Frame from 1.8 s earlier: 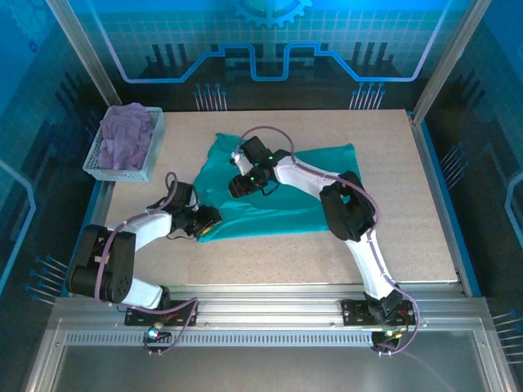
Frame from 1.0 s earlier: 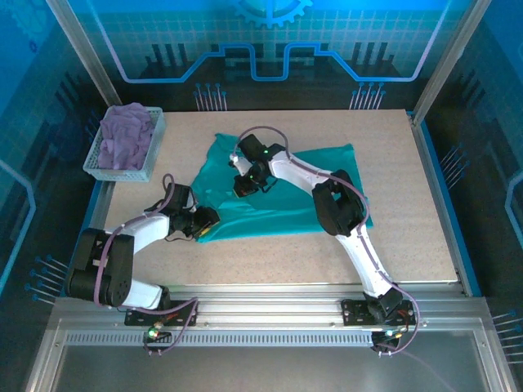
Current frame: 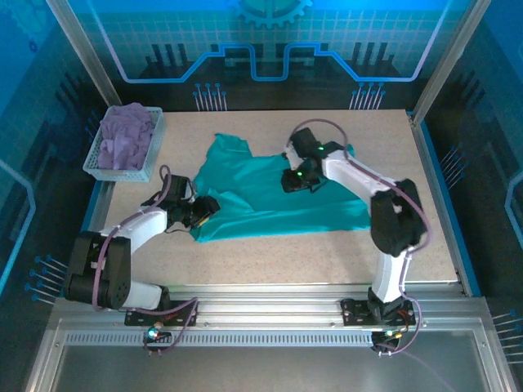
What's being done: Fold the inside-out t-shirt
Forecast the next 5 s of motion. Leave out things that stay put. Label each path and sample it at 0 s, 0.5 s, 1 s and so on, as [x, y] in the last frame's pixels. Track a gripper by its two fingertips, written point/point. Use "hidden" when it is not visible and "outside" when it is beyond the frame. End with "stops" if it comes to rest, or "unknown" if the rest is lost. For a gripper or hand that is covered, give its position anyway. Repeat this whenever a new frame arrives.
teal t-shirt: [275, 190] [277, 191] [278, 193] [278, 194] [278, 199] [277, 204] stops
robot's left gripper: [208, 217]/[218, 209] [237, 196]/[246, 192] [235, 196]/[246, 191] [213, 231]/[223, 224] [205, 174]/[217, 165] [207, 165]/[219, 156] [209, 149]/[219, 142] [217, 148]/[220, 146] [219, 144]/[220, 144] [218, 142]/[222, 140] [220, 146]/[222, 145]
robot's right gripper: [286, 188]/[292, 187] [331, 203]/[338, 204] [338, 213]/[345, 215] [341, 228]/[347, 229] [354, 169]/[365, 174] [351, 162]/[357, 164] [351, 163]/[351, 163] [351, 163]/[351, 163] [352, 162]/[352, 162] stops

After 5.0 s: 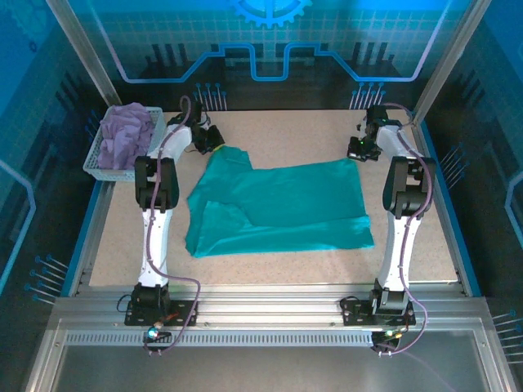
teal t-shirt: [276, 207] [276, 207] [276, 207] [276, 207] [277, 206] [277, 206] [278, 210] [277, 215] [278, 219] stops
robot's left gripper: [220, 146]/[222, 145] [215, 148]/[221, 144] [215, 145]/[219, 143] [213, 148]/[220, 144] [217, 147]/[217, 146] [211, 143]/[211, 143] [205, 166]/[205, 166] [198, 179]/[198, 179] [208, 210]/[209, 210] [209, 222]/[210, 222] [210, 225]/[211, 224]
robot's right gripper: [351, 158]/[351, 158] [351, 158]/[351, 158] [351, 158]/[351, 158] [351, 158]/[351, 158] [351, 158]/[351, 158] [358, 157]/[358, 157] [364, 175]/[365, 175] [368, 187]/[368, 187] [336, 185]/[350, 185] [233, 197]/[245, 191] [232, 201]/[232, 201]

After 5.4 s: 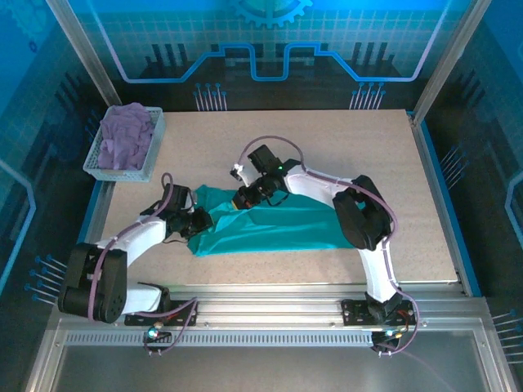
teal t-shirt: [279, 220] [279, 220] [279, 220] [279, 220] [280, 220] [282, 220] [286, 220] [239, 210] [235, 206] [241, 206] [246, 207]
robot's left gripper: [208, 225]/[211, 223] [198, 224]/[209, 219] [212, 224]/[220, 220] [187, 216]/[207, 205] [193, 216]/[217, 208] [208, 214]/[221, 211] [219, 214]/[220, 214] [175, 193]/[176, 193] [191, 177]/[191, 177] [255, 189]/[259, 190] [255, 202]/[274, 200]
robot's right gripper: [234, 207]/[234, 207] [244, 228]/[248, 224] [236, 227]/[238, 226] [236, 223]/[242, 220] [247, 222]/[254, 218] [252, 216]/[259, 213] [255, 214]/[262, 212] [283, 199]/[291, 197] [304, 203]/[315, 201] [308, 204]/[319, 202] [309, 206]/[322, 205]

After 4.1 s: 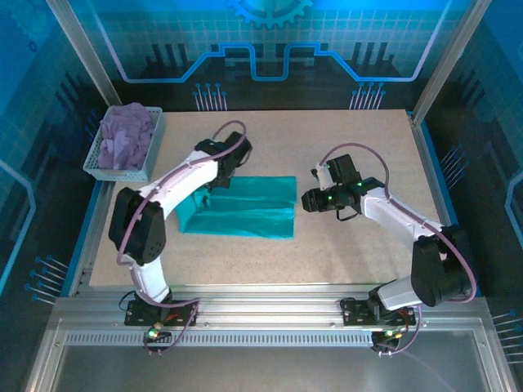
teal t-shirt: [237, 206] [242, 207] [247, 207] [253, 208] [255, 210] [256, 211] [256, 211] [258, 207] [258, 205] [258, 205] [262, 222]
robot's left gripper: [205, 178]/[205, 178] [266, 195]/[275, 197] [231, 196]/[250, 191] [246, 201]/[264, 197] [286, 232]/[304, 234] [234, 207]/[252, 201] [226, 211]/[245, 205] [222, 211]/[241, 206] [223, 199]/[243, 194] [222, 184]/[239, 177] [228, 236]/[247, 233]
robot's right gripper: [305, 203]/[316, 201] [312, 206]/[324, 204] [296, 205]/[309, 203] [288, 199]/[301, 197] [304, 187]/[317, 187] [289, 195]/[304, 195] [294, 191]/[296, 191] [290, 171]/[290, 171] [297, 180]/[310, 179] [274, 229]/[286, 227] [295, 205]/[309, 205]

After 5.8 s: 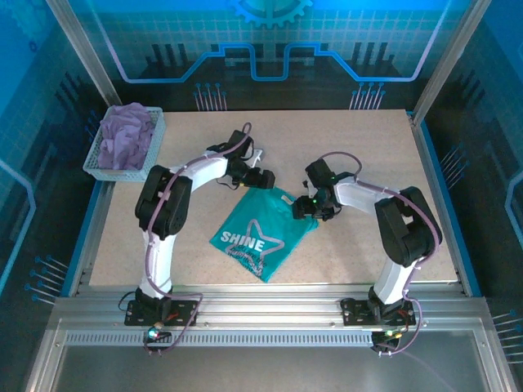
teal t-shirt: [264, 230] [261, 226] [259, 222] [263, 213] [267, 204] [270, 197] [269, 195] [269, 194] [269, 192] [286, 186] [362, 165]
robot's left gripper: [251, 184]/[270, 186] [259, 192]/[266, 193] [256, 184]/[256, 184] [259, 114]/[260, 114] [246, 192]/[247, 192] [243, 189]/[244, 189] [235, 186]/[245, 182] [227, 189]/[240, 184] [238, 198]/[242, 197] [233, 197]/[245, 193] [210, 185]/[229, 180]
robot's right gripper: [297, 216]/[314, 216] [293, 212]/[299, 213] [296, 203]/[297, 203] [304, 124]/[304, 124] [294, 188]/[294, 187] [287, 182]/[288, 182] [286, 176]/[299, 172] [291, 181]/[308, 181] [284, 187]/[297, 189] [294, 183]/[294, 183] [388, 156]/[389, 156]

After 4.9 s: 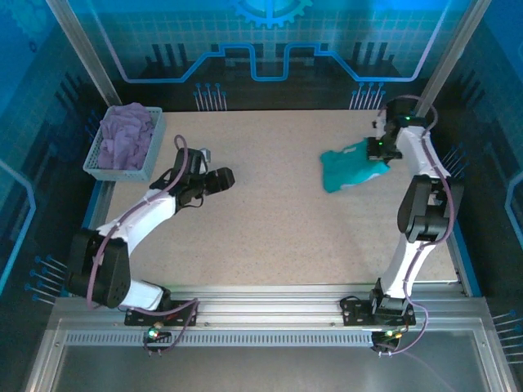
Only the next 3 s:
teal t-shirt: [354, 166] [393, 163] stops
robot's left gripper: [211, 184]/[230, 178] [207, 194]/[226, 189] [205, 195]/[225, 189] [163, 184]/[192, 175] [163, 190]/[191, 186] [165, 182]/[192, 179] [164, 181]/[192, 178]
robot's right gripper: [372, 158]/[373, 158] [412, 156]/[413, 155] [406, 149]/[428, 146] [354, 169]/[386, 167] [348, 185]/[377, 185] [343, 183]/[371, 182] [341, 180]/[369, 177]

